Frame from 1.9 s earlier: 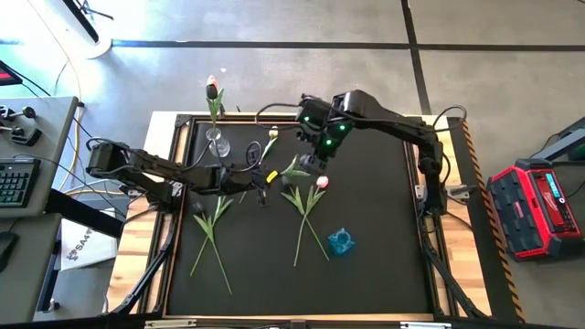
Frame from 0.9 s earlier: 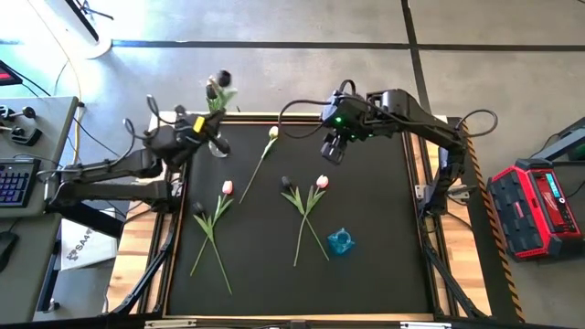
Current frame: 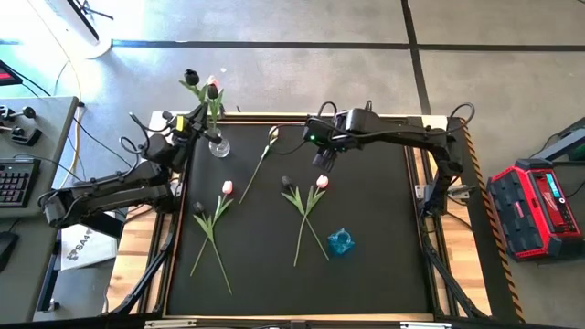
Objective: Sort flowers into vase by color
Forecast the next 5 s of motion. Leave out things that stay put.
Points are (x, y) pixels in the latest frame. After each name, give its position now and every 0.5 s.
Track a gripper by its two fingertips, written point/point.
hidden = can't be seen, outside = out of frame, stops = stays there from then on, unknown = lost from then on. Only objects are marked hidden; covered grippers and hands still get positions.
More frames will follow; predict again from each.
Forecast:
black tulip with green leaves: (204, 106) (202, 112) (199, 118) (190, 125) stops
left gripper: (203, 102)/(207, 104) (197, 105)/(206, 107) (191, 108)/(205, 110) (167, 106)/(190, 108) (158, 99)/(179, 101) (160, 97)/(180, 101) (161, 97)/(184, 102) (165, 96)/(187, 106) (207, 107)/(219, 133) (225, 126)/(239, 145) (244, 145)/(258, 157)
right gripper: (315, 162)/(329, 170) (310, 163)/(323, 171) (305, 163)/(317, 172) (299, 164)/(310, 172) (287, 165)/(299, 173) (281, 167)/(292, 175) (282, 169)/(293, 177) (283, 169)/(294, 177) (283, 169)/(294, 177) (293, 169)/(304, 181) (302, 169)/(313, 184)

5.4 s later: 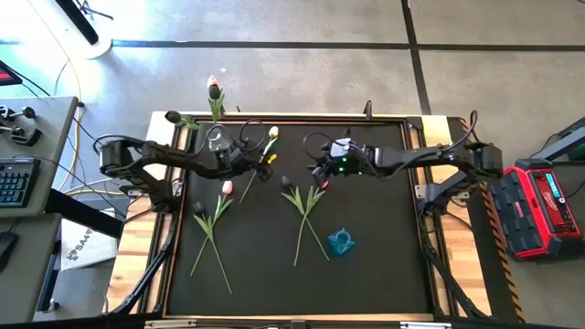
pink tulip with slim stem: (261, 163) (261, 163) (260, 162) (260, 161) (261, 154) (251, 144) (233, 135) (220, 126) (207, 117) (210, 115) (213, 112)
left gripper: (259, 161)/(273, 167) (257, 159)/(271, 164) (256, 157)/(269, 161) (260, 157)/(266, 160) (266, 147)/(269, 150) (256, 137)/(259, 140) (234, 129)/(237, 131) (219, 117)/(222, 119) (203, 105)/(207, 107) (205, 102)/(210, 104) (208, 99)/(213, 101)

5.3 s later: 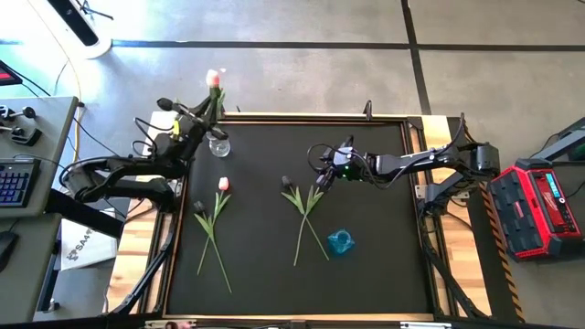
left gripper: (209, 97)/(215, 100) (205, 96)/(214, 102) (203, 98)/(215, 106) (205, 110)/(218, 119) (208, 123)/(221, 132) (215, 145)/(227, 156) (228, 176)/(238, 190) (239, 187)/(249, 200) (244, 195)/(254, 208) (243, 198)/(251, 213) (245, 200)/(250, 217)
right gripper: (315, 171)/(324, 190) (315, 171)/(324, 190) (315, 171)/(324, 190) (315, 171)/(324, 190) (314, 172)/(323, 190) (312, 174)/(322, 191) (308, 179)/(319, 194) (305, 186)/(316, 199) (303, 191)/(314, 203) (302, 197)/(314, 205) (304, 198)/(314, 204)

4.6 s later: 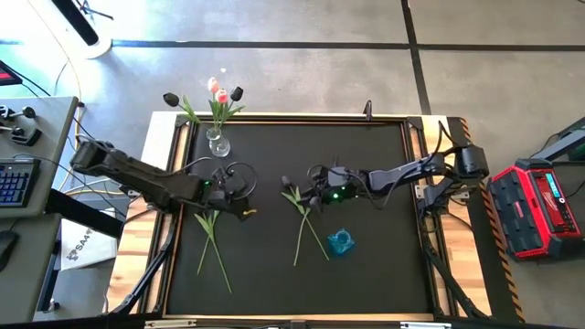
pink tulip with green leaves: (308, 216) (309, 214) (309, 212) (310, 210) (321, 197) (339, 189) (350, 189) (351, 197) (351, 197) (349, 193) (347, 188)
left gripper: (242, 198)/(250, 214) (246, 201)/(250, 217) (250, 203)/(249, 221) (254, 206)/(249, 224) (254, 206)/(249, 224) (254, 206)/(248, 224) (254, 207)/(248, 225) (253, 207)/(247, 226) (249, 200)/(255, 209) stops
right gripper: (302, 198)/(314, 206) (304, 198)/(314, 203) (307, 197)/(314, 201) (310, 196)/(314, 198) (321, 183)/(324, 185) (338, 177)/(342, 179) (350, 177)/(356, 180) (347, 177)/(365, 183) (357, 186)/(361, 189) (352, 180)/(355, 182) (346, 173)/(349, 175)

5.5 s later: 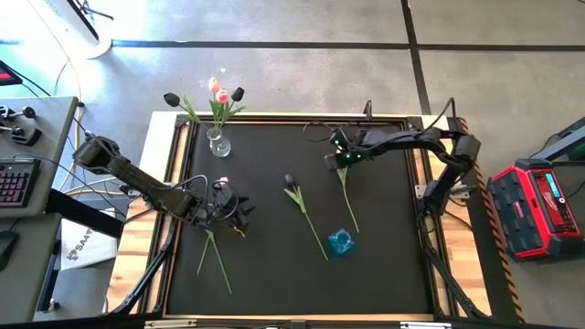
pink tulip with green leaves: (345, 183) (346, 176) (347, 169) (347, 166) (345, 180) (343, 193) (343, 202) (346, 207) (351, 209) stops
left gripper: (250, 197)/(256, 207) (257, 194)/(263, 204) (265, 192)/(270, 201) (270, 189)/(275, 199) (270, 186)/(275, 196) (270, 183)/(275, 193) (271, 181)/(276, 191) (274, 180)/(278, 190) (286, 184)/(289, 193) (296, 189)/(294, 199) (299, 192)/(294, 201)
right gripper: (340, 166)/(344, 167) (342, 159)/(344, 161) (343, 152)/(344, 154) (344, 149)/(343, 152) (343, 164)/(342, 167) (341, 179)/(340, 181) (344, 188)/(343, 194) (350, 193)/(349, 206) (352, 200)/(349, 216) (351, 202)/(347, 218) (354, 205)/(349, 222)

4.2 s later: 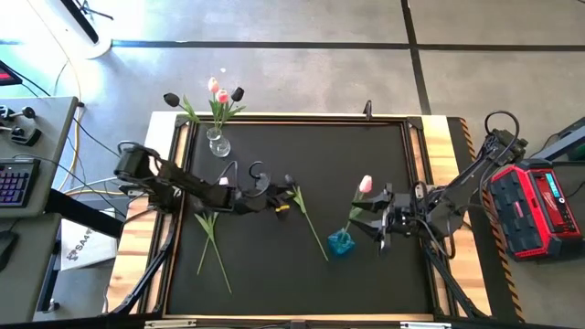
black tulip with green leaves: (305, 214) (305, 214) (307, 214) (309, 215) (305, 214) (295, 208) (296, 200) (313, 197) (320, 207) (338, 217) (352, 222)
left gripper: (292, 186)/(295, 196) (298, 191)/(292, 201) (299, 193)/(295, 200) (300, 195)/(297, 200) (301, 196)/(298, 199) (299, 195)/(296, 198) (301, 192)/(300, 196) (316, 193)/(316, 196) (324, 206)/(323, 210) (344, 215)/(343, 219) (356, 216)/(355, 220)
right gripper: (351, 203)/(348, 219) (351, 201)/(346, 218) (355, 207)/(351, 224) (359, 214)/(356, 231) (362, 217)/(359, 235) (363, 214)/(359, 230) (365, 208)/(361, 223) (369, 206)/(366, 220) (378, 192)/(371, 203) stops

